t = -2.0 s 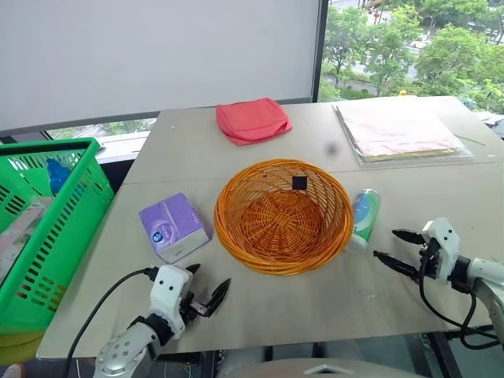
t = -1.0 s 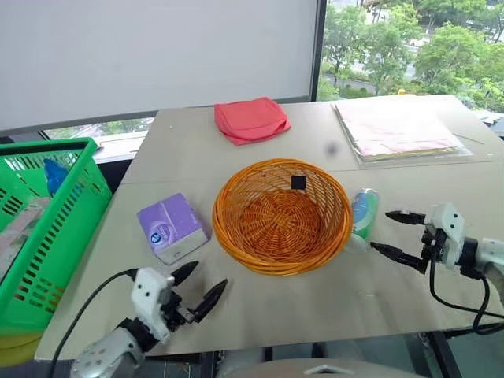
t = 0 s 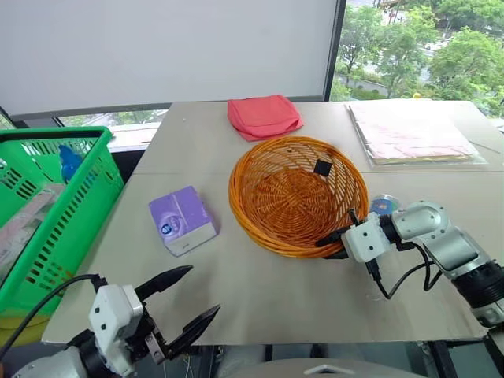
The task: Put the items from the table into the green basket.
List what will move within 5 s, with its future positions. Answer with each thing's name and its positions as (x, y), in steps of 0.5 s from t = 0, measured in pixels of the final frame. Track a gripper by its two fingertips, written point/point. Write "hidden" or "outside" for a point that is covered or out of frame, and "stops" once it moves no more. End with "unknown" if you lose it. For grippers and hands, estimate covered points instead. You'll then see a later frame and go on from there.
orange wicker basket: (298, 197) (339, 166) (402, 141) (427, 145) (422, 144) stops
purple tissue pack: (183, 220) (170, 227) (156, 233) (178, 222) (176, 217) (174, 209) (175, 200) (175, 198) (175, 198) (154, 183) hidden
blue-green sleeve of plastic cups: (379, 228) (371, 226) (360, 222) (374, 226) (360, 220) stops
left gripper: (193, 266)/(220, 305) (199, 222)/(230, 249) (206, 178)/(241, 194) (153, 230)/(197, 233) (151, 230)/(194, 232) (148, 224)/(184, 222) (137, 207)/(175, 198) (140, 202)/(171, 194) (153, 200)/(169, 194) (134, 187)/(146, 181) (79, 158)/(109, 153)
right gripper: (315, 244)/(323, 258) (335, 195)/(338, 208) (372, 145)/(367, 158) (324, 165)/(324, 201) (317, 177)/(317, 217) (318, 177)/(317, 218) (318, 175)/(317, 216) (318, 174)/(316, 214) (319, 173)/(316, 212) (313, 168)/(306, 206) (313, 157)/(306, 193)

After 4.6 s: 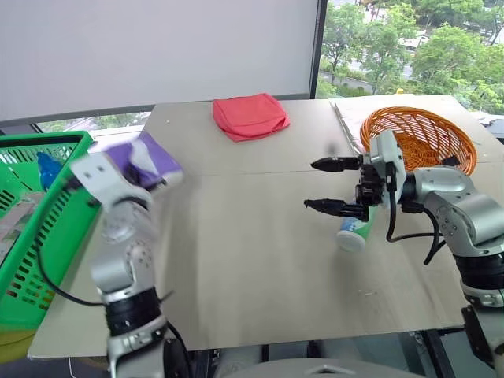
orange wicker basket: (418, 143) (421, 145) (424, 146) (393, 139) (395, 139) (393, 146) (394, 147) (397, 147) (401, 146) (399, 146) (403, 140)
purple tissue pack: (140, 167) hidden hidden (4, 272) hidden hidden hidden hidden hidden hidden hidden
blue-green sleeve of plastic cups: (358, 220) (360, 221) (361, 222) (340, 214) (343, 214) (343, 217) (343, 218) (344, 218) (345, 218) (339, 216) (321, 198)
left gripper: (118, 170)/(131, 164) (69, 155)/(103, 150) (20, 139)/(75, 136) (228, 163)/(251, 172) (209, 186)/(228, 208) (216, 189)/(234, 216) (217, 188)/(235, 215) (218, 187)/(236, 214) (218, 186)/(236, 213) (220, 187)/(238, 213) (224, 183)/(243, 209)
right gripper: (310, 165)/(304, 202) (314, 155)/(306, 191) (317, 145)/(308, 180) (355, 182)/(335, 205) (347, 203)/(328, 217) (348, 206)/(328, 220) (351, 210)/(331, 222) (352, 214)/(330, 226) (353, 218)/(328, 231) (349, 217)/(330, 231) (330, 199)/(310, 213)

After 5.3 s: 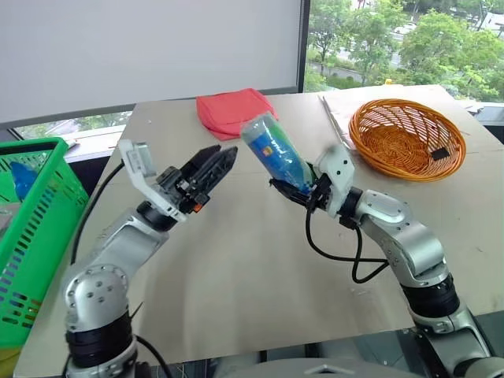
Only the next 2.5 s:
orange wicker basket: (407, 140) (404, 140) (402, 140) (411, 141) (418, 145) (415, 146)
purple tissue pack: (6, 268) (6, 266) (6, 266) (10, 255) (16, 246) hidden
blue-green sleeve of plastic cups: (280, 156) (264, 165) (244, 160) hidden hidden hidden
left gripper: (220, 145)/(237, 146) (254, 135)/(274, 136) (239, 131)/(261, 133) outside (4, 156)/(63, 158) (67, 165)/(124, 170)
right gripper: (294, 161)/(269, 181) (282, 168)/(256, 194) (273, 168)/(252, 205) (276, 145)/(268, 187) (281, 141)/(276, 184) (295, 156)/(286, 191)

